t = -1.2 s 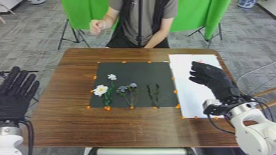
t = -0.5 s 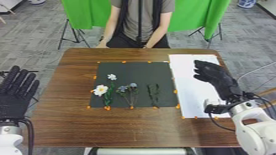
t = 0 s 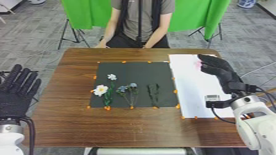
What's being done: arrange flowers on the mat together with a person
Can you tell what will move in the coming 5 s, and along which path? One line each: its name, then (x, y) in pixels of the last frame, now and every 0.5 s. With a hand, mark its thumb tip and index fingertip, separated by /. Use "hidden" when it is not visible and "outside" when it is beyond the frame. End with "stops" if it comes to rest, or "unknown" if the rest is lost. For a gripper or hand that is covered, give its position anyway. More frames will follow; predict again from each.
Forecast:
left robot hand: (0, 75)/(19, 65) (1, 73)/(21, 65) (1, 73)/(23, 66) (2, 73)/(25, 66) (5, 74)/(27, 65) (6, 74)/(28, 66) (8, 75)/(30, 67) (10, 75)/(31, 68) stops
right robot hand: (201, 69)/(198, 55) (191, 75)/(195, 61) (194, 72)/(200, 59) (205, 74)/(210, 63) (213, 77)/(214, 68) (206, 78)/(207, 70) (180, 80)/(179, 72) (154, 81)/(151, 74) (156, 82)/(153, 75) (157, 83)/(154, 75) (158, 84)/(155, 75)

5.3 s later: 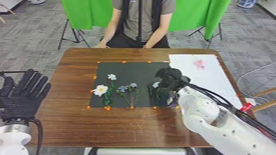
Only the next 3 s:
pink flower: (200, 65) hidden hidden hidden hidden (174, 83) (168, 89)
right robot hand: (159, 85)/(156, 75) (173, 68)/(169, 58) (187, 74)/(194, 57) (186, 75)/(195, 59) (186, 74)/(195, 57) (184, 74)/(193, 57) (183, 74)/(192, 57)
human hand on the left: (105, 47)/(97, 49) (106, 47)/(97, 49) (111, 44)/(108, 48) (156, 40)/(161, 42) (190, 68)/(197, 66) (165, 75)/(168, 73) (125, 56)/(119, 55)

